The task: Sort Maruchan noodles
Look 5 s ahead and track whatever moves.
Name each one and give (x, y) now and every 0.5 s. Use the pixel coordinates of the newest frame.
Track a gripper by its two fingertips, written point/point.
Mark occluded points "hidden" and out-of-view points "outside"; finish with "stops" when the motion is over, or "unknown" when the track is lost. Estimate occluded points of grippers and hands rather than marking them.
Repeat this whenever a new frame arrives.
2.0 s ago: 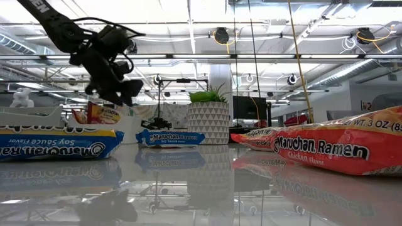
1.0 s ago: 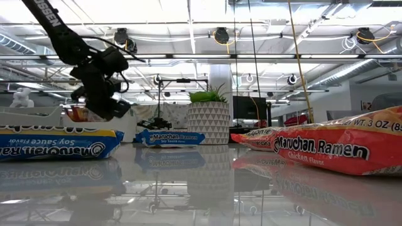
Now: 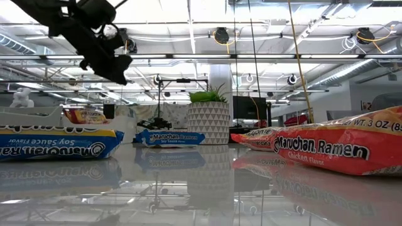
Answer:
robot's left gripper: (123, 83)/(126, 84) (127, 89)/(130, 88) (129, 75)/(130, 71) (124, 71)/(125, 67) (123, 78)/(124, 73) (142, 61)/(142, 54) (135, 28)/(133, 16) (140, 23)/(138, 11) (140, 32)/(138, 22) (130, 38)/(128, 28) (130, 38)/(127, 27)

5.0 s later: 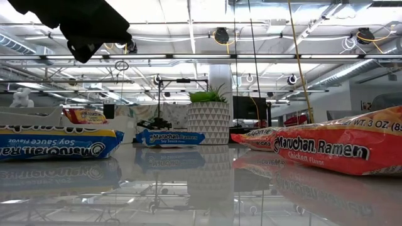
red and yellow roast beef ramen packet: hidden hidden hidden hidden hidden (336, 8) (283, 3) (232, 15) (253, 35) (238, 26) (233, 23)
robot's left gripper: (130, 38)/(127, 27) (126, 47)/(123, 39) (126, 47)/(123, 38) (126, 47)/(123, 38) (126, 47)/(123, 38) (115, 40)/(110, 29) outside outside (158, 24)/(157, 24) outside (207, 21)/(236, 23)

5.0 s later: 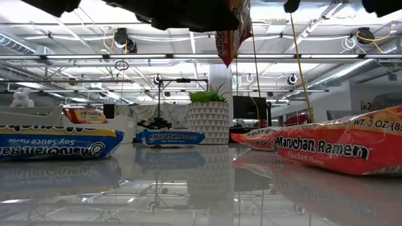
red and yellow roast beef ramen packet: (233, 23) (226, 26) (225, 28) (216, 18) (199, 4) hidden hidden (170, 11) (171, 10) (173, 8) (174, 5)
robot's left gripper: (207, 21)/(236, 23) (207, 42)/(234, 45) (216, 36)/(226, 37) (207, 19)/(215, 23) outside outside (158, 1)/outside (160, 13)/(156, 4) (161, 13)/(158, 4) (163, 8)/outside (164, 5)/outside
robot's right gripper: outside outside outside outside outside outside outside outside outside/(190, 2) outside outside

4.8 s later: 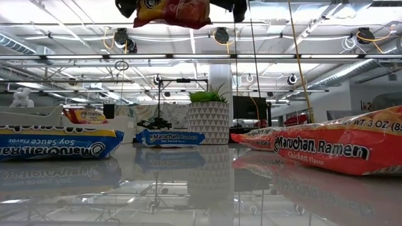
red and yellow roast beef ramen packet: (173, 8) (174, 0) hidden hidden hidden hidden hidden hidden hidden (192, 0) (165, 18)
robot's left gripper: (164, 8)/outside (166, 6)/outside outside outside outside outside outside outside outside outside outside

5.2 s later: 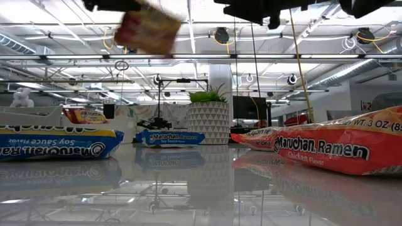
red and yellow roast beef ramen packet: (148, 30) (106, 53) (105, 64) (104, 75) (103, 88) (106, 98) (117, 106) (116, 116) (116, 122) stops
robot's left gripper: (137, 11)/(139, 8) (115, 33)/(117, 33) (106, 42)/(109, 42) (104, 56)/(107, 56) (100, 68)/(104, 68) (106, 80)/(109, 80) (120, 87)/(124, 87) (117, 101)/(122, 100) (112, 105)/(125, 104) (116, 98)/(129, 98) (103, 98)/(114, 105)
robot's right gripper: outside/(223, 5) outside outside outside outside outside outside outside outside outside outside

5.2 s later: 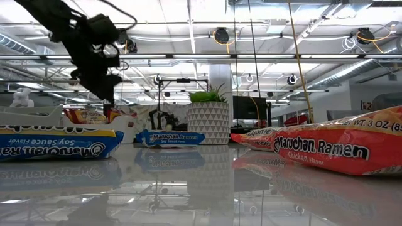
orange chicken ramen packet: (347, 142) (347, 142) (347, 142) (347, 142) (346, 142) (346, 142) (345, 142) (345, 139) (344, 135) (340, 134) (332, 144)
robot's left gripper: (104, 99)/(114, 103) (110, 86)/(116, 80) (121, 49)/(118, 28) (125, 38)/(121, 18) (124, 45)/(120, 28) (124, 47)/(120, 31) (122, 53)/(120, 40) (122, 54)/(120, 42) (122, 55)/(120, 43) (122, 55)/(120, 43) (120, 58)/(119, 48)
robot's right gripper: outside outside outside/(224, 8) (264, 77)/(262, 75) (289, 125)/(283, 117) (288, 146)/(281, 136) (286, 142)/(278, 135) (277, 139)/(270, 132) (287, 153)/(280, 146) (281, 150)/(281, 150) (250, 116)/(250, 116)

